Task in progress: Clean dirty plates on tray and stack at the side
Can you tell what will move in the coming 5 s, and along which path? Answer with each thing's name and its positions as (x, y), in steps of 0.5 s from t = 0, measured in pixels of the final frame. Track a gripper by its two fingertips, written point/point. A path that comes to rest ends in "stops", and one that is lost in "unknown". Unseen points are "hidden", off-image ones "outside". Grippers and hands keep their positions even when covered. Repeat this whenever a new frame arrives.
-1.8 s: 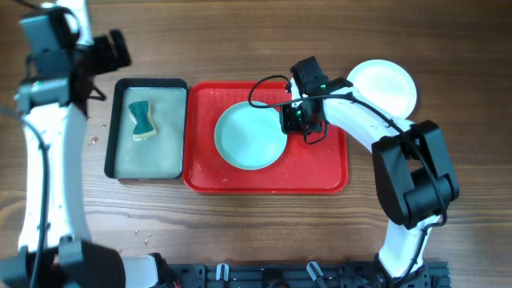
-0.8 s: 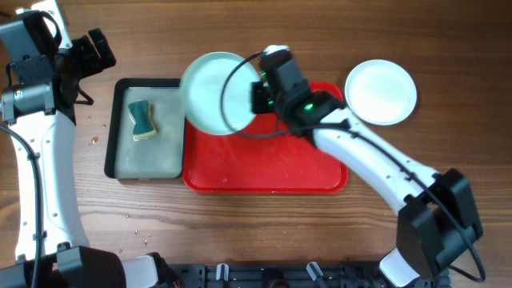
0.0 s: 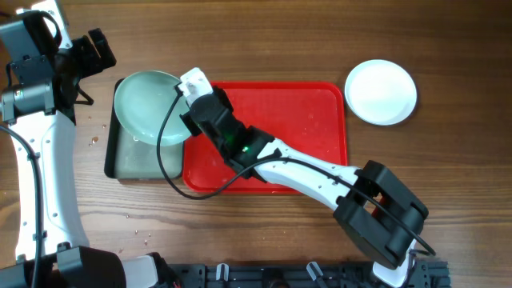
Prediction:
light green plate: (154, 108) (148, 105) (135, 119) (130, 126) (131, 128) (153, 109) (183, 93) (210, 89) (238, 86) (329, 78) (382, 90)
robot's right gripper: (189, 88)/(189, 88) (167, 81)/(167, 81) (127, 112)/(126, 112) (125, 114)/(125, 114) (125, 114)/(125, 114) (167, 82)/(167, 81) (198, 76)/(199, 75) (218, 91)/(218, 91) (265, 71)/(265, 71) (378, 77)/(378, 78) (423, 103)/(424, 103)

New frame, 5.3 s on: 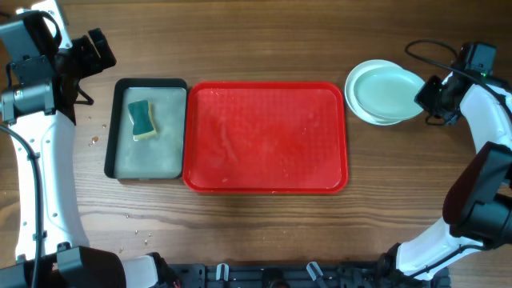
robot's left gripper: (58, 54)/(103, 40) (58, 54)/(103, 40) (58, 54)/(103, 40) (58, 54)/(103, 40) (58, 54)/(103, 40) (58, 54)/(103, 40) (58, 54)/(103, 40) (58, 54)/(103, 40) (79, 63)/(124, 51) (61, 126)/(126, 121) (90, 212)/(147, 208)
robot's right gripper: (426, 104)/(427, 104) (390, 101)/(407, 108) (375, 77)/(407, 87) (419, 35)/(466, 41) (438, 107)/outside (382, 149)/(445, 135) (364, 148)/(408, 144) stops

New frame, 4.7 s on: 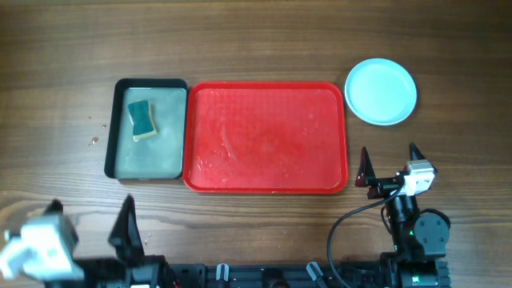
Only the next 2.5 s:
robot's left gripper: (63, 194)/(129, 191) (94, 167)/(150, 167) (117, 137)/(169, 145) (139, 150)/(181, 154) (127, 153)/(170, 151) (126, 153)/(169, 151)

